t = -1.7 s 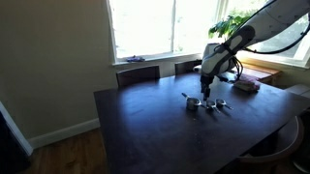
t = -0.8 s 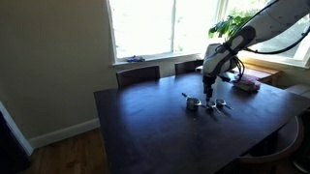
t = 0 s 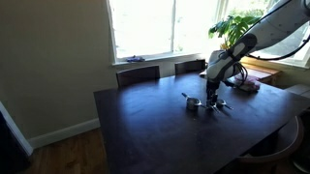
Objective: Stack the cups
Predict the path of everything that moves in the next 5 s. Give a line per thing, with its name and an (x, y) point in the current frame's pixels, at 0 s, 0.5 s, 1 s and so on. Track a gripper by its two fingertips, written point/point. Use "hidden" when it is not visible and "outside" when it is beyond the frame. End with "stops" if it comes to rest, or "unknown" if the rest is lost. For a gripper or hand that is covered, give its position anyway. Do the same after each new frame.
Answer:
medium metal measuring cup: (212, 106) (212, 106) (215, 106) (216, 105) (216, 103) hidden (201, 97) (200, 98) (198, 99) (196, 101) (194, 102)
gripper: (209, 100)/(212, 106) (209, 103)/(211, 106) (210, 103)/(210, 104) (210, 104)/(210, 104) (209, 101)/(209, 102) (203, 95)/(204, 95) (195, 95)/(196, 95) (194, 96)/(194, 96) (191, 97)/(191, 97) (189, 98)/(189, 98) (189, 97)/(193, 99)

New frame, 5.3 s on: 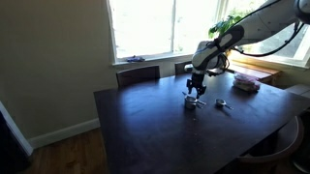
gripper: (190, 94)/(197, 99) (195, 88)/(205, 93) (205, 90)/(216, 95) (217, 97)/(227, 102) (219, 95)/(229, 102) (215, 91)/(225, 98) (213, 91)/(222, 98) (212, 95)/(220, 100) (213, 97)/(219, 102) (214, 101)/(217, 103) (215, 102)/(216, 102)

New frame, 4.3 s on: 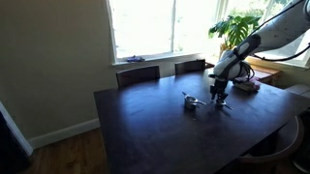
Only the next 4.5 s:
small metal measuring cup: (222, 104) (222, 104) (221, 104) (218, 102) (209, 96) (200, 95) (196, 97) (194, 98) (192, 98) (190, 99)
gripper: (213, 100)/(218, 104) (215, 102)/(216, 103) (216, 103)/(217, 103) (214, 101)/(214, 101) (205, 94)/(205, 95) (195, 93)/(195, 93) (192, 96)/(192, 96) (189, 97)/(190, 97) (188, 97)/(189, 98) (190, 96)/(196, 98)

